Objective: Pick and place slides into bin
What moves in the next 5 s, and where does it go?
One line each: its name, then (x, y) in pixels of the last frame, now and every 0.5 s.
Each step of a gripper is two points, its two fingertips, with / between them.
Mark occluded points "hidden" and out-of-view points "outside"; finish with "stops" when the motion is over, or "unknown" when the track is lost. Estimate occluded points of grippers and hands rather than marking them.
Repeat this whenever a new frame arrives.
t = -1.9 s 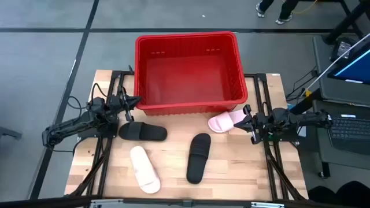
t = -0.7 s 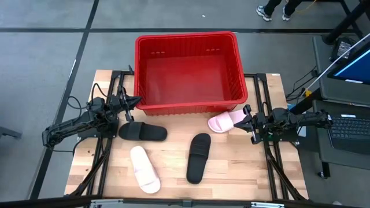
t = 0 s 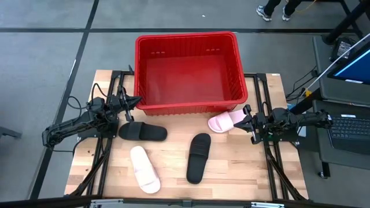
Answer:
robot's left gripper: (143, 97)/(143, 98) (143, 97)/(143, 98) (143, 97)/(143, 98) (143, 97)/(143, 98) (143, 97)/(143, 98) (143, 97)/(143, 98) (141, 101)/(141, 101) (140, 113)/(140, 113) (141, 114)/(141, 114) (138, 110)/(138, 110) (138, 111)/(138, 111)

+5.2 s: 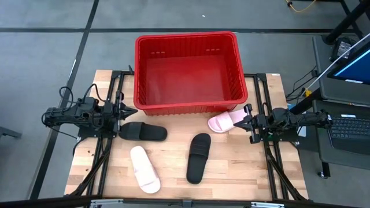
robot's left gripper: (138, 111)/(138, 111) (139, 112)/(139, 112) (139, 114)/(139, 114) (139, 112)/(139, 112) (148, 116)/(148, 116) (149, 114)/(149, 114) (148, 113)/(148, 113) (148, 112)/(148, 112) (148, 112)/(148, 113) (149, 111)/(149, 111) (152, 116)/(152, 116)

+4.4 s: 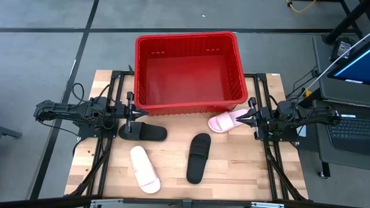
robot's left gripper: (149, 113)/(149, 113) (151, 113)/(151, 114) (157, 130)/(157, 130) (154, 153)/(154, 153) (161, 176)/(161, 176) (165, 170)/(165, 170) (158, 163)/(158, 163) (154, 178)/(154, 178) (151, 181)/(151, 181) (147, 182)/(148, 185) (146, 180)/(149, 187)
robot's right gripper: (236, 120)/(236, 119) (230, 120)/(230, 120) (227, 123)/(227, 123) (224, 135)/(224, 134) (226, 143)/(226, 143) (230, 150)/(230, 150) stops

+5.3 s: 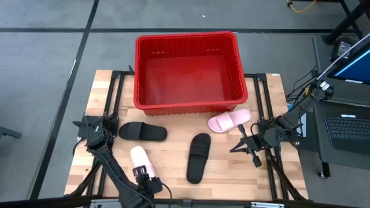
pale pink slide: (145, 169) (145, 169) (145, 169) (145, 169) (145, 169) (144, 166) (143, 161) stops
robot's left gripper: (149, 179)/(150, 187) (151, 182)/(152, 189) (149, 185)/(151, 192) (151, 190)/(153, 196) (150, 187)/(151, 194) (148, 183)/(149, 189) (145, 177)/(147, 183) (146, 183)/(148, 188) (145, 180)/(148, 185) (145, 175)/(147, 179) (147, 175)/(149, 178)

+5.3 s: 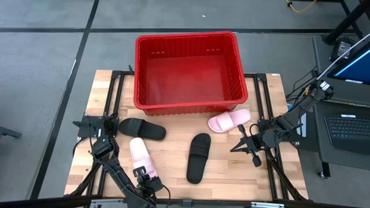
robot's left gripper: (149, 177)/(150, 180) (147, 174)/(149, 181) (150, 175)/(151, 183) (150, 174)/(152, 182) (148, 170)/(150, 177) (149, 168)/(150, 175) (147, 170)/(149, 176) (151, 170)/(152, 177) (151, 171)/(153, 177) (152, 176)/(153, 183) (160, 173)/(162, 180)

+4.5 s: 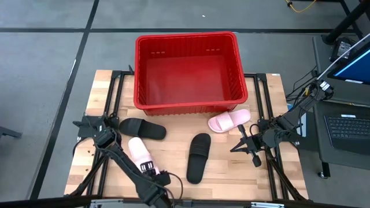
robot's left gripper: (152, 176)/(153, 183) (160, 173)/(162, 180) (161, 172)/(162, 179) (158, 175)/(159, 182) (159, 184)/(160, 191) (154, 181)/(156, 188) (153, 179)/(154, 186) stops

